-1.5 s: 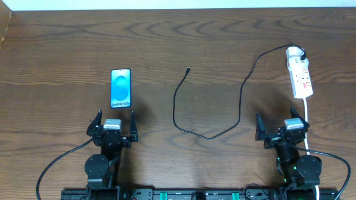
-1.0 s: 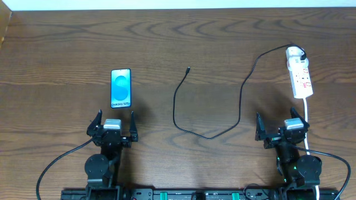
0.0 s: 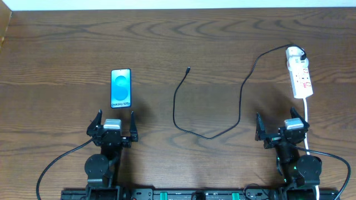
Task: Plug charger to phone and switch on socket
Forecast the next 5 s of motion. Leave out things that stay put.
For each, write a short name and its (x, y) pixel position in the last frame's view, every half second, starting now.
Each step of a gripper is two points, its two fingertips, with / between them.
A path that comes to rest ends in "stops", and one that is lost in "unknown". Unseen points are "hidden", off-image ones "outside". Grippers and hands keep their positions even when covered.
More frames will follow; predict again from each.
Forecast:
robot's left gripper: (103, 111)/(132, 114) (103, 111)/(132, 114) (103, 111)/(132, 114) (103, 111)/(132, 114) (103, 111)/(132, 114) (104, 111)/(133, 114) (105, 95)/(134, 99) (106, 88)/(135, 93) (103, 77)/(133, 81) (106, 65)/(135, 68) (108, 63)/(135, 66)

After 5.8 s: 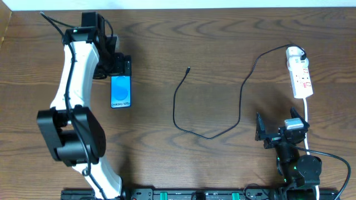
robot's left gripper: (105, 74)/(130, 73) (106, 73)/(130, 72) (103, 76)/(127, 74) (105, 80)/(129, 77) (110, 86)/(132, 83) (111, 90)/(133, 87) (111, 89)/(133, 87) (111, 90)/(133, 87) (115, 89)/(138, 88) (117, 89)/(137, 88) (118, 89)/(136, 88)

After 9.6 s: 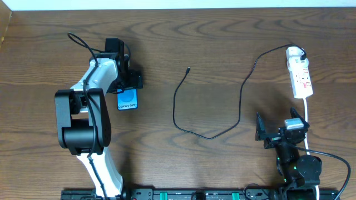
blue-screen smartphone: (127, 91) (127, 91) (127, 91) (127, 94) (127, 94) (127, 94) (127, 94) (127, 96) (130, 95) (141, 92) (153, 90)
robot's left gripper: (117, 89)/(139, 86) (118, 88)/(137, 86) (118, 89)/(136, 87) (117, 93)/(138, 91) (117, 95)/(139, 92) (117, 95)/(139, 92) (119, 94)/(136, 92) (119, 95)/(136, 93) (120, 93)/(138, 90) (135, 90)/(151, 84) (149, 88)/(162, 79)

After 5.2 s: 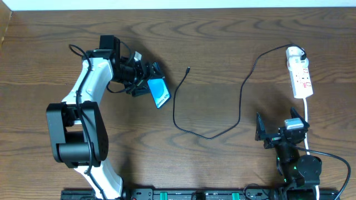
blue-screen smartphone: (157, 89) (159, 88) (160, 87) (162, 86) (166, 83) (168, 80) (169, 79) stops
robot's left gripper: (152, 89)/(163, 77) (153, 90)/(163, 75) (157, 89)/(165, 73) (158, 89)/(166, 73) (163, 87)/(169, 69) (167, 86)/(170, 66) stops

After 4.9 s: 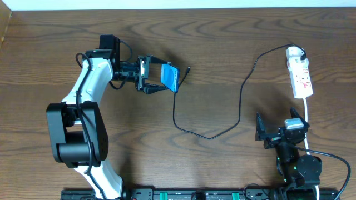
blue-screen smartphone: (170, 78) (170, 78) (170, 78) (170, 77) (169, 76) (167, 79) (162, 85) (159, 88) (160, 85) stops
robot's left gripper: (168, 85)/(170, 64) (168, 85)/(170, 64) (168, 85)/(170, 64) (168, 86)/(170, 64) (168, 86)/(170, 64) (164, 88)/(167, 68) (151, 95)/(157, 77) (153, 95)/(161, 77) (154, 92)/(161, 75) (154, 90)/(161, 72) (154, 90)/(161, 72)
robot's right gripper: (258, 114)/(289, 109) (258, 114)/(289, 109) (258, 114)/(289, 109) (258, 114)/(289, 109) (258, 114)/(289, 109) (258, 114)/(289, 109) (258, 114)/(289, 109) (259, 114)/(290, 109) (263, 112)/(294, 109) (262, 110)/(293, 106) (252, 87)/(281, 79)

